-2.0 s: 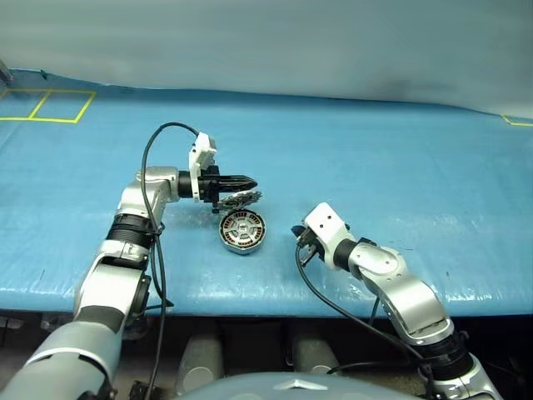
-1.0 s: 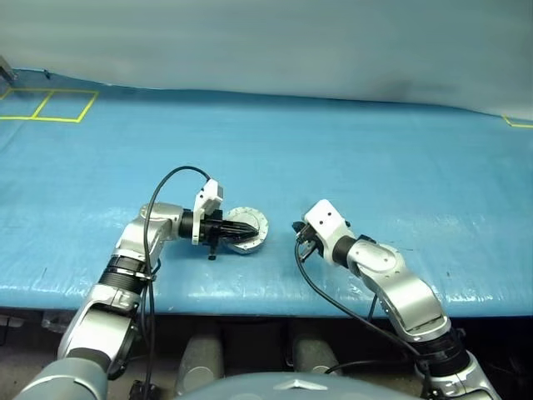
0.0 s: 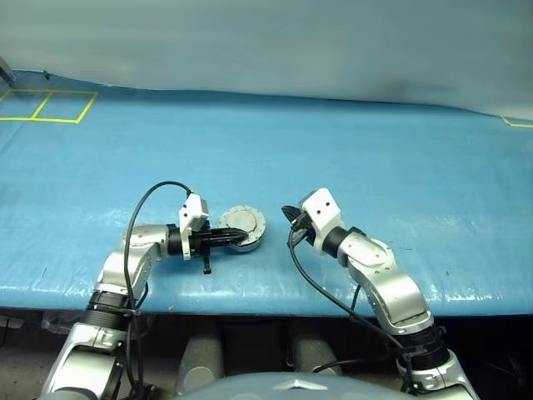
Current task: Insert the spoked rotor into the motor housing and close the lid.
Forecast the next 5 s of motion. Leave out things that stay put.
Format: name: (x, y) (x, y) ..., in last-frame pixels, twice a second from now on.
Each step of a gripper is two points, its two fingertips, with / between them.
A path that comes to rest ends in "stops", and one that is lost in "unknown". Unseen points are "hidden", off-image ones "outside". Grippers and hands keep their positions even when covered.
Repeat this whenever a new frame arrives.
left gripper: (248, 235)/(246, 238) (229, 213)/(227, 217) (218, 238)/(217, 241) (219, 240)/(217, 243) (220, 241)/(218, 244) (219, 242)/(217, 244) stops
right gripper: (281, 208)/(285, 207) (272, 211)/(275, 208) (249, 226)/(257, 217) (240, 228)/(257, 208) (234, 228)/(253, 206) (233, 230)/(251, 208) (232, 232)/(249, 209) (232, 233)/(248, 210) (229, 233)/(246, 209) stops

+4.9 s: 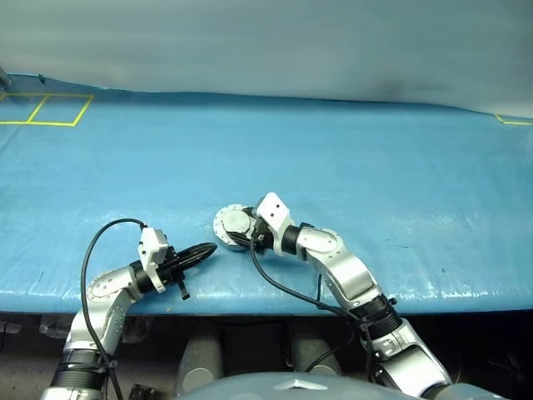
left gripper: (217, 245)/(216, 248) (217, 245)/(216, 248) (215, 221)/(213, 224) (225, 225)/(223, 228) (224, 228)/(222, 231) (224, 229)/(222, 233) (225, 232)/(223, 234) (223, 233)/(221, 235) (222, 233)/(221, 235) (223, 233)/(221, 235) (214, 216)/(214, 219)
right gripper: (227, 233)/(242, 209) (229, 233)/(244, 209) (229, 233)/(244, 209) (229, 233)/(244, 209) (235, 217)/(255, 191) (250, 215)/(273, 199) (265, 222)/(273, 223) (255, 217)/(261, 226) (250, 214)/(255, 227) stops

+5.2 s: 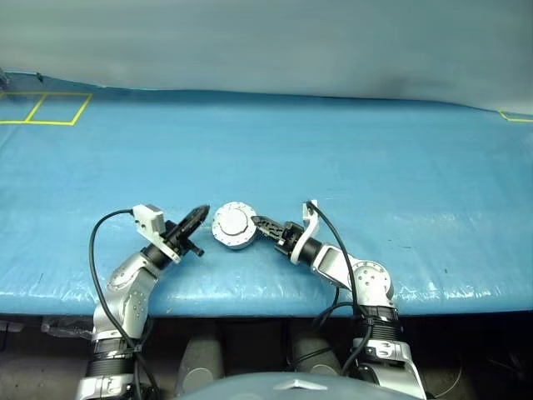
round silver lid: (235, 223) (246, 208) (240, 185) (233, 186) (228, 198) (223, 203) (191, 195) (149, 176) (142, 175) (139, 178) (132, 181)
round motor housing: (236, 227) (246, 212) (241, 189) (234, 189) (228, 200) (224, 205) (192, 198) (151, 181) (144, 180) (141, 183) (135, 186)
left gripper: (208, 205)/(208, 209) (207, 202)/(207, 206) (215, 202)/(220, 206) (222, 191)/(224, 202) (225, 189)/(225, 200) (220, 195)/(221, 204) (189, 188)/(190, 196) (149, 167)/(150, 177) (121, 168)/(110, 184) (115, 179)/(98, 202) (224, 206)/(245, 229)
right gripper: (252, 217)/(255, 225) (263, 202)/(266, 211) (259, 179)/(263, 188) (254, 178)/(257, 187) (247, 187)/(251, 195) (247, 191)/(253, 198) (256, 191)/(266, 193) (253, 196)/(270, 196) (254, 203)/(272, 200) (260, 207)/(279, 199) (279, 212)/(298, 199)

